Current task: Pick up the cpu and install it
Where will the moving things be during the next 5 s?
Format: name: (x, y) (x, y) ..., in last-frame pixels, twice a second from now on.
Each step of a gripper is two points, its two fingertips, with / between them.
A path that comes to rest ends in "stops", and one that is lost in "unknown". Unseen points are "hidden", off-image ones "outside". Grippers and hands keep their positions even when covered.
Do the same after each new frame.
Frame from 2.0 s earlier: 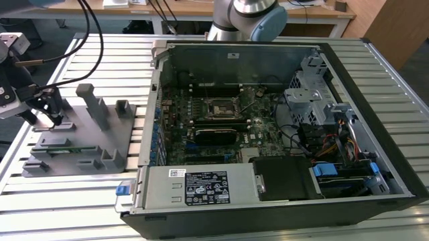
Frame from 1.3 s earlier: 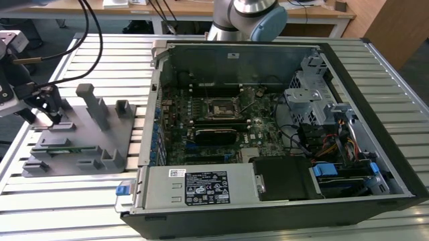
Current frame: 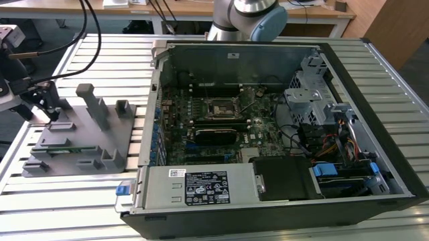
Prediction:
silver square CPU: (39, 117) (38, 116) (37, 115) (36, 115) (35, 114) (35, 113) (34, 112) (33, 111) (32, 110) stops
gripper: (56, 121)/(35, 121) (55, 120)/(34, 120) (54, 119)/(33, 119) (53, 118)/(32, 118) (52, 117)/(31, 118) (52, 116)/(31, 117) (51, 115)/(30, 116) (50, 114)/(29, 115) (49, 113)/(28, 114) stops

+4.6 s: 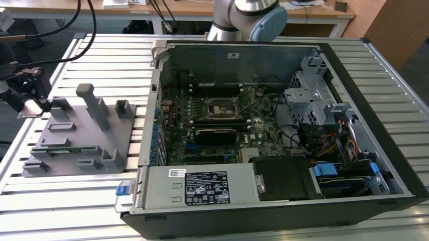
silver square CPU: (31, 109) (30, 108) (29, 107) (28, 105) (26, 104) (25, 103) (24, 101) (23, 100) (21, 98) (20, 97) (18, 96)
gripper: (49, 112)/(27, 113) (48, 111)/(26, 112) (47, 110)/(25, 110) (46, 109)/(24, 109) (45, 107)/(23, 108) (44, 106)/(21, 107) (43, 105)/(20, 105) (42, 103)/(19, 104) (41, 102)/(18, 103) (40, 101)/(17, 101) (39, 100)/(16, 100)

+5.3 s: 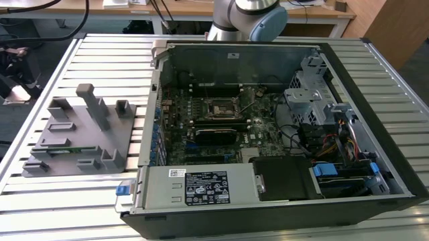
silver square CPU: (17, 95) (16, 93) (15, 92) (13, 90) (11, 88) (10, 86) (8, 84) (7, 82) (5, 80) (4, 78) (2, 76)
gripper: (38, 99)/(15, 99) (37, 97)/(14, 98) (36, 96)/(12, 96) (34, 94)/(10, 94) (33, 92)/(9, 93) (32, 91)/(8, 91) (31, 89)/(6, 89) (29, 87)/(5, 87) (27, 85)/(3, 85) (26, 83)/(1, 83) (25, 81)/outside

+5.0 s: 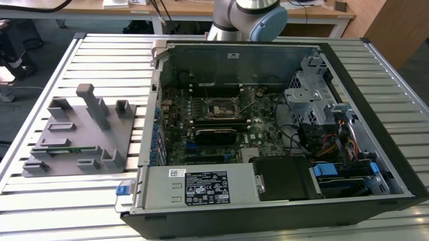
silver square CPU: (2, 76) (1, 73) (0, 72) (0, 70) (0, 68) (0, 66) (0, 65) hidden hidden hidden hidden
gripper: (25, 81)/outside (23, 79)/outside (22, 77)/outside (20, 75)/outside (19, 73)/outside (17, 71)/outside (15, 68)/outside (13, 66)/outside (11, 63)/outside (8, 60)/outside (5, 56)/outside

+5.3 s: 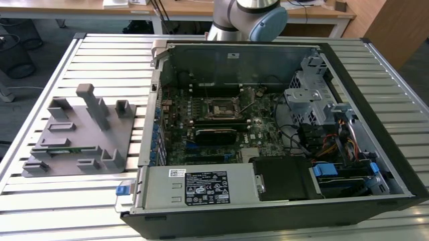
gripper: (3, 53)/outside (3, 52)/outside (3, 52)/outside (4, 52)/outside (8, 52)/outside (13, 52)/outside (18, 52)/outside (22, 53)/outside (25, 53)/outside (27, 53)/outside (29, 53)/(0, 53)

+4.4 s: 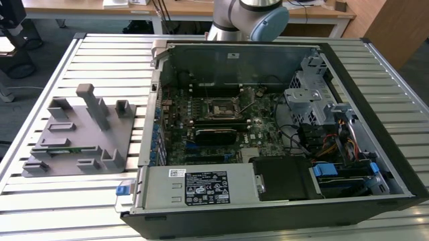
silver square CPU: (1, 46) (3, 46) (5, 46) (7, 46) (11, 46) (15, 47) (19, 47) (23, 47) (27, 48) (32, 48) (36, 48)
gripper: (26, 53)/outside (28, 53)/(0, 53) (30, 53)/(2, 53) (32, 53)/(4, 54) (36, 53)/(8, 54) (40, 54)/(12, 54) (44, 54)/(16, 54) (48, 54)/(21, 54) (52, 54)/(24, 54) (56, 54)/(28, 54) (59, 54)/(31, 54)

